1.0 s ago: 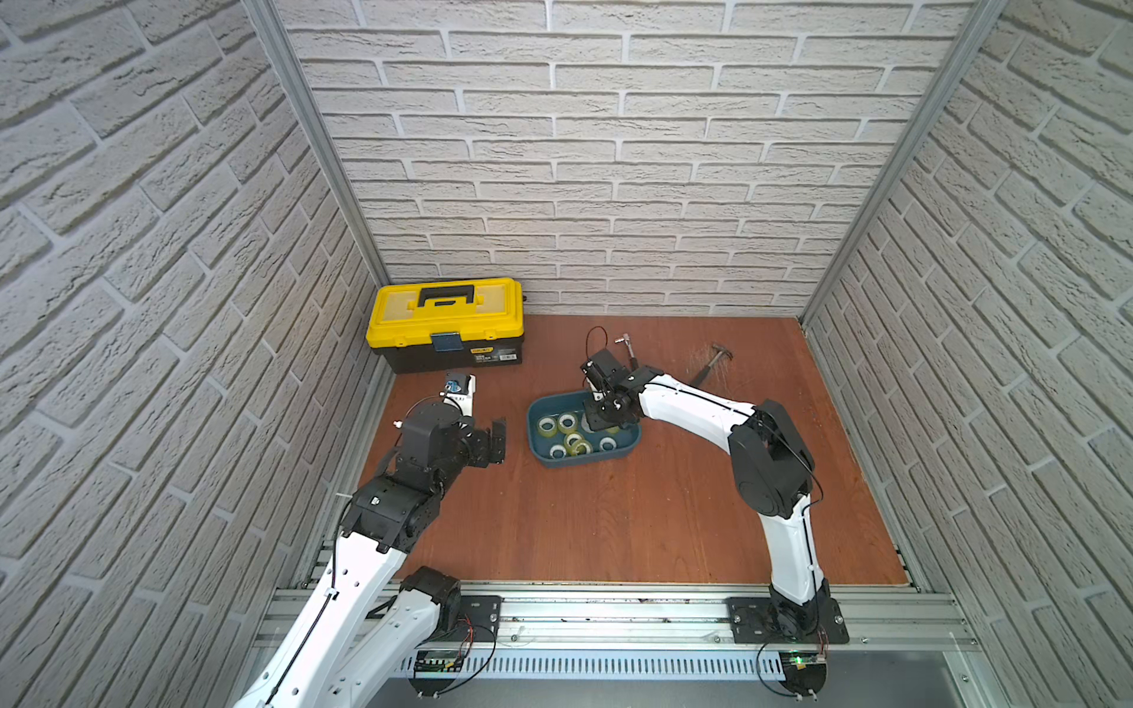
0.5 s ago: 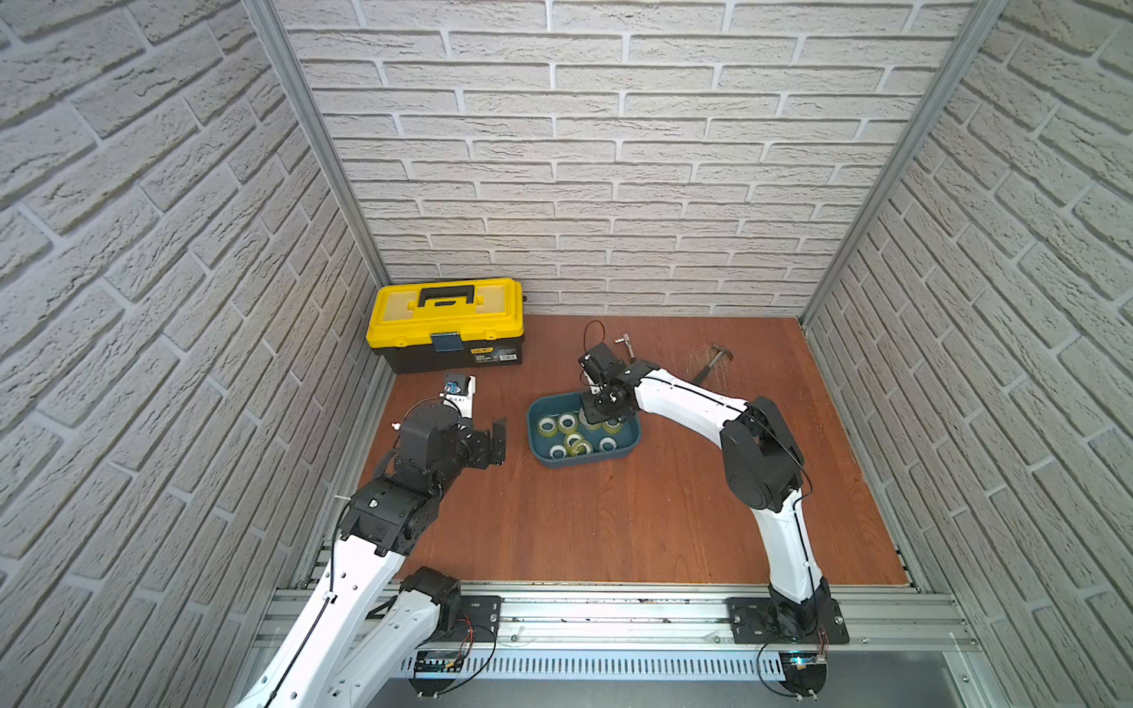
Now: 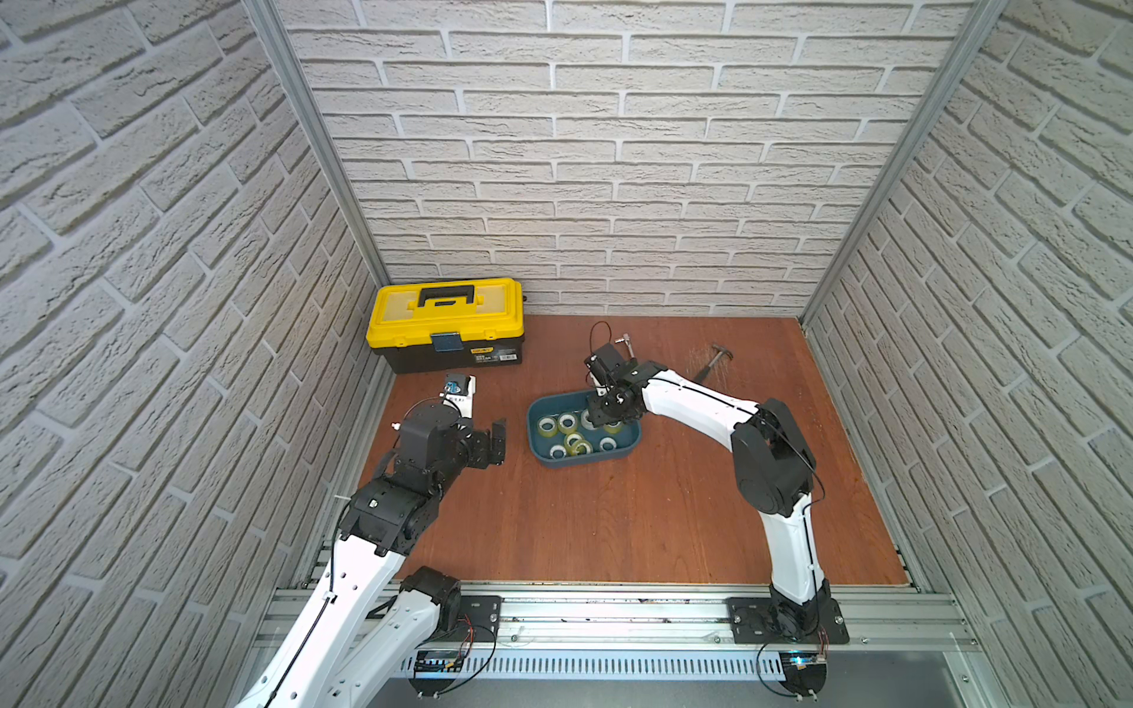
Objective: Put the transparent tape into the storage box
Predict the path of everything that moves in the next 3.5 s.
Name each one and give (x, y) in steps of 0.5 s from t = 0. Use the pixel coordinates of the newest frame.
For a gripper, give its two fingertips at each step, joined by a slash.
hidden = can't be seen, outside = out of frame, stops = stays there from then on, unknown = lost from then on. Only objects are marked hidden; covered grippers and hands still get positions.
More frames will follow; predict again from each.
left gripper: (501, 423)/(498, 439) (448, 418)/(485, 421) (409, 427)/(478, 418) (388, 453)/(457, 439) (384, 448)/(446, 428) (416, 416)/(473, 407) stops
right gripper: (595, 423)/(605, 412) (646, 425)/(648, 402) (694, 442)/(696, 419) (712, 428)/(767, 416) (724, 412)/(790, 416) (720, 414)/(781, 414) stops

